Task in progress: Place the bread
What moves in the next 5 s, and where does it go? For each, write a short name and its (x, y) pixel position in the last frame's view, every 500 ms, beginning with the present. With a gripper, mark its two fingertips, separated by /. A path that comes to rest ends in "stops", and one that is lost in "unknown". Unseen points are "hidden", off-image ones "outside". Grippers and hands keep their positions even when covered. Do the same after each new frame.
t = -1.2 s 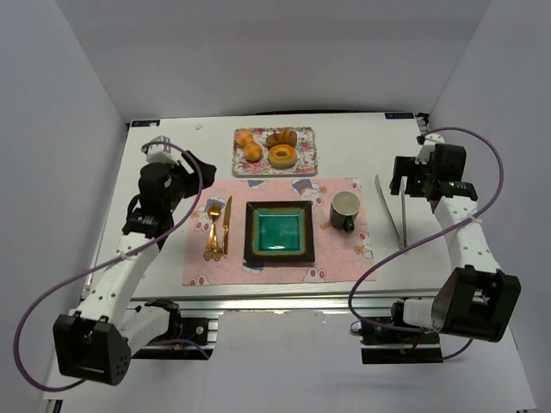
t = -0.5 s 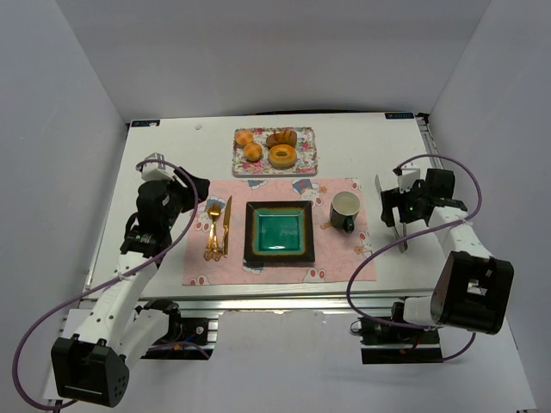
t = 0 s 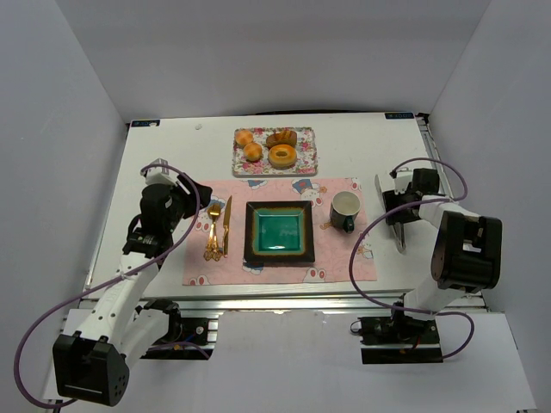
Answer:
metal tongs: (393, 213) (390, 191) (354, 173) (315, 158) (312, 159) (311, 160) (310, 160) (310, 162) (307, 164) (306, 194) (312, 223)
ring-shaped bagel: (282, 156) (282, 156) (282, 156) (282, 156) (282, 156) (282, 156) (282, 156) (282, 157) (281, 157) (274, 188) (276, 219)
robot's right gripper: (388, 221)/(404, 218) (391, 205)/(393, 204) (345, 156)/(350, 150) (316, 164)/(320, 156) (312, 170)/(315, 161) (310, 168)/(314, 158) (310, 167)/(314, 156) (310, 171)/(314, 160) (313, 168)/(313, 167) (318, 207)/(318, 204) (325, 234)/(326, 225)

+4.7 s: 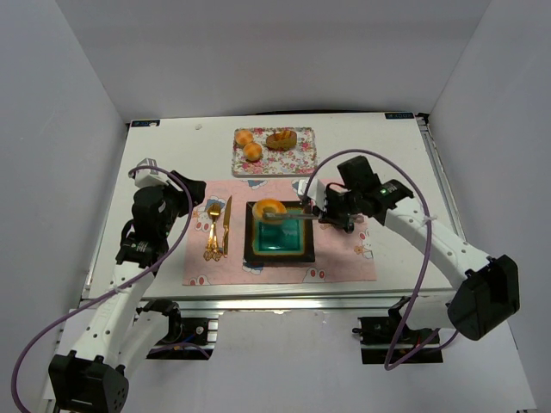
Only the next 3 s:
metal tongs: (307, 217) (317, 228) (313, 217) (325, 206) (354, 208) (383, 209) (393, 210)
ring-shaped bagel: (269, 211) (282, 225) stops
robot's left gripper: (189, 190)/(203, 182) (189, 190)/(202, 182) (188, 190)/(202, 182) (204, 185)/(204, 185) (230, 212)/(243, 208) (235, 218)/(250, 215) unknown
robot's right gripper: (319, 219)/(320, 216) (325, 235)/(326, 225) (322, 227)/(323, 214) (372, 178)/(373, 177) (396, 211)/(398, 211) (388, 218)/(412, 216) unknown

